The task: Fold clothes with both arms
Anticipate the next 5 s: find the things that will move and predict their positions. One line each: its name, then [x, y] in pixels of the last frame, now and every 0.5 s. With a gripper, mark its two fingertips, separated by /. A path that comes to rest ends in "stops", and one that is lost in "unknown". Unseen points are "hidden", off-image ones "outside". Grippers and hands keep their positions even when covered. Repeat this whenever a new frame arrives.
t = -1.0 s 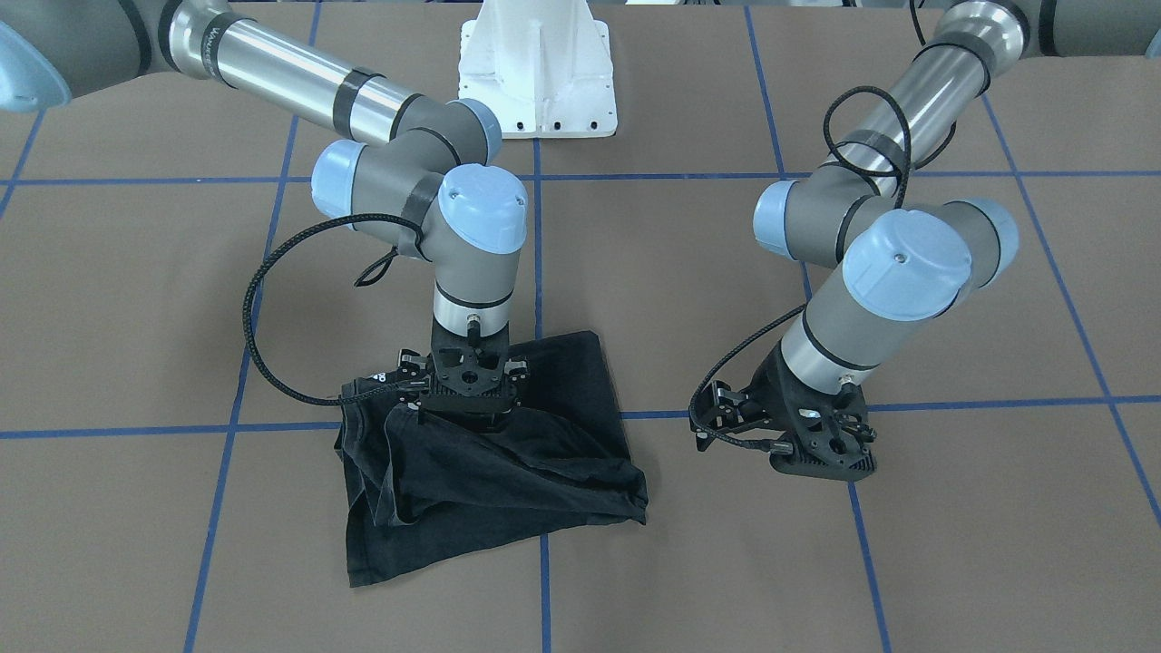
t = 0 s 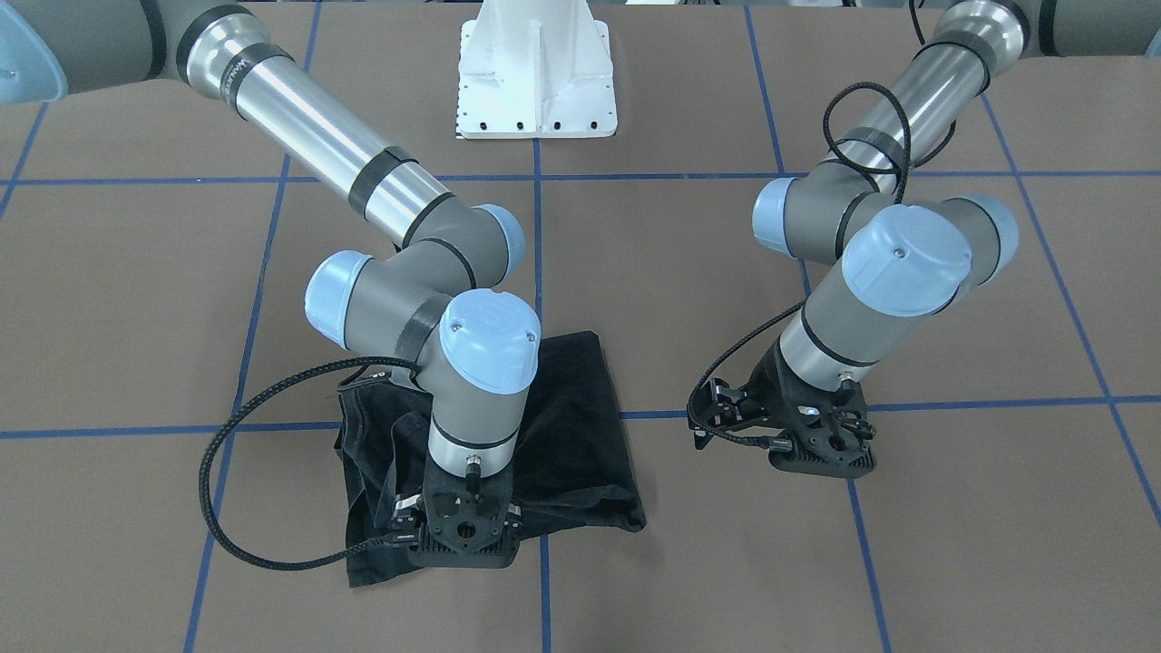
robot's left gripper: [772, 452]/[700, 442] [787, 439]/[714, 429] [895, 392]/[817, 377] [1108, 360]/[1019, 340] outside/[1156, 291] outside outside outside stops
robot's right gripper: [451, 558]/[451, 558] [497, 547]/[480, 548] [472, 487]/[394, 492] [311, 381]/[223, 395] [143, 319]/[52, 338] [8, 268]/outside outside outside outside outside outside

